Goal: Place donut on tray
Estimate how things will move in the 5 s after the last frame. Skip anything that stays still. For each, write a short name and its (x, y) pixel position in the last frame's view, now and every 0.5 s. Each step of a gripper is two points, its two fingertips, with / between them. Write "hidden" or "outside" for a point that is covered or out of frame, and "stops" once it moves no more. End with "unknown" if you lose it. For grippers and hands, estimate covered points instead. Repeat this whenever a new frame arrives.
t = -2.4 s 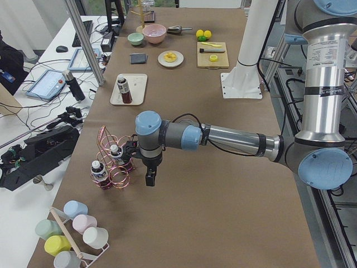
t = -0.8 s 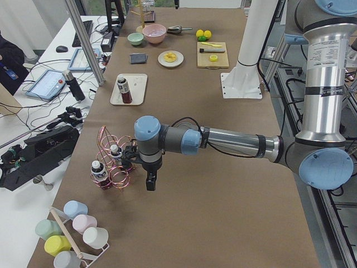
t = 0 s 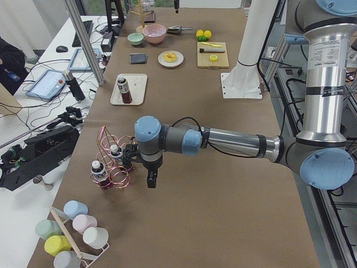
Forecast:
white round plate: (171, 59) (171, 59) (171, 59) (171, 59) (171, 59) (171, 59) (171, 59) (172, 58) (173, 58) (173, 58) (160, 57)
yellow glazed donut: (170, 57) (170, 57) (170, 57) (170, 57) (170, 57) (170, 57) (170, 57) (171, 57) (171, 57) (172, 56) (158, 56)
right gripper: (177, 13)/(177, 12) (175, 26)/(175, 25) (174, 40)/(174, 37) (172, 52)/(172, 49) (173, 54)/(173, 51) (174, 54)/(174, 52) (176, 54)/(176, 51) (176, 53)/(176, 51) (175, 53)/(175, 51) (175, 52)/(175, 50) (162, 50)/(162, 49)

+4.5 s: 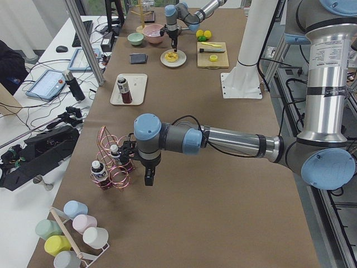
white round plate: (173, 58) (160, 57) (146, 57) (136, 60) (131, 70) (132, 75) (133, 81) stops
yellow glazed donut: (172, 56) (158, 56) (145, 55) (134, 58) (129, 68) (130, 73) (131, 78) stops
right gripper: (175, 52)/(175, 50) (162, 50)/(162, 49) (150, 49)/(150, 47) (140, 52)/(140, 50) (135, 61)/(135, 59) (136, 67)/(136, 65) (137, 72)/(137, 70) (135, 73)/(135, 71) (134, 73)/(134, 71) (134, 60)/(135, 58) (145, 40)/(146, 38)

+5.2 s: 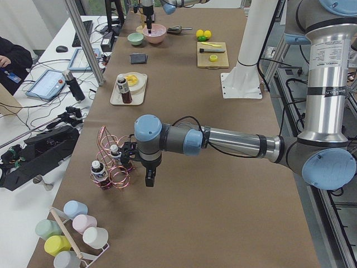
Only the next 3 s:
right gripper: (150, 33)/(150, 31) (162, 23)/(162, 21) (174, 13)/(174, 11) (176, 10)/(176, 9) (177, 9)/(177, 8) stops

